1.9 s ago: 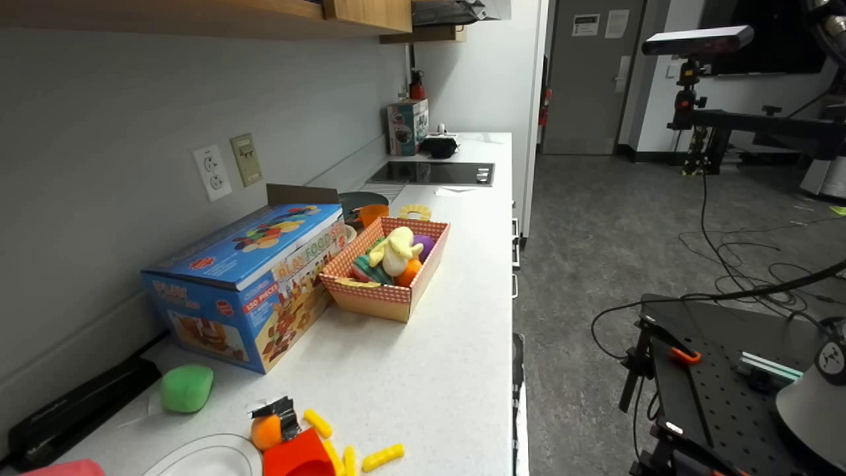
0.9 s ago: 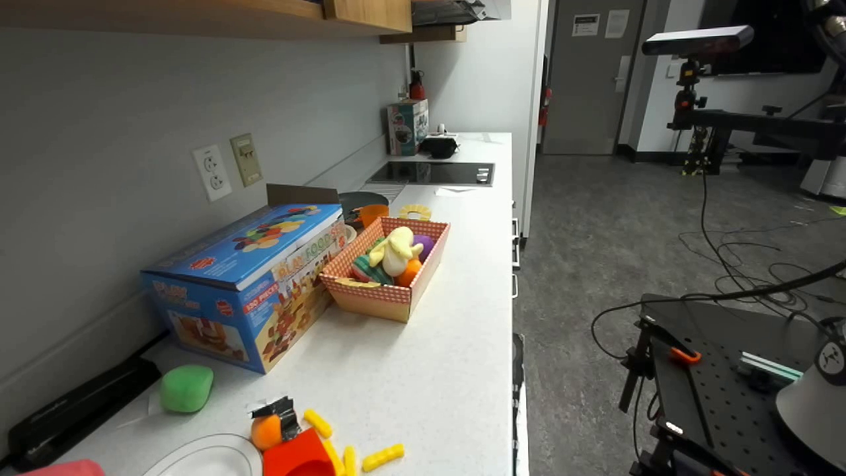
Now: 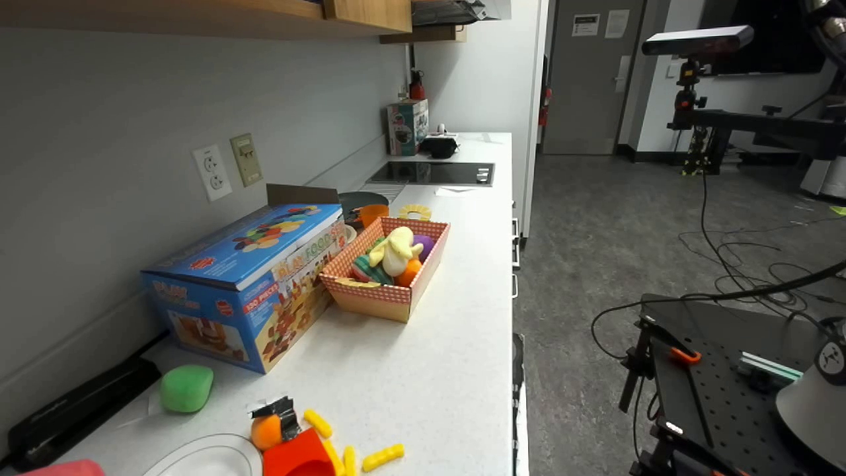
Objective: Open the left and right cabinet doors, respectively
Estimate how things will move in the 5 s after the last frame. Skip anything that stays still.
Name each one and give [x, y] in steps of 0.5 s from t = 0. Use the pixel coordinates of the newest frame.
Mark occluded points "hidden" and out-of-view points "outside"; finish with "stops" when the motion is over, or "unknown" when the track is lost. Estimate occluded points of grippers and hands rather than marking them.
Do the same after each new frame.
wooden cabinet door: [283, 7] [283, 7] [283, 7] [350, 5] [417, 3] [426, 3] stops

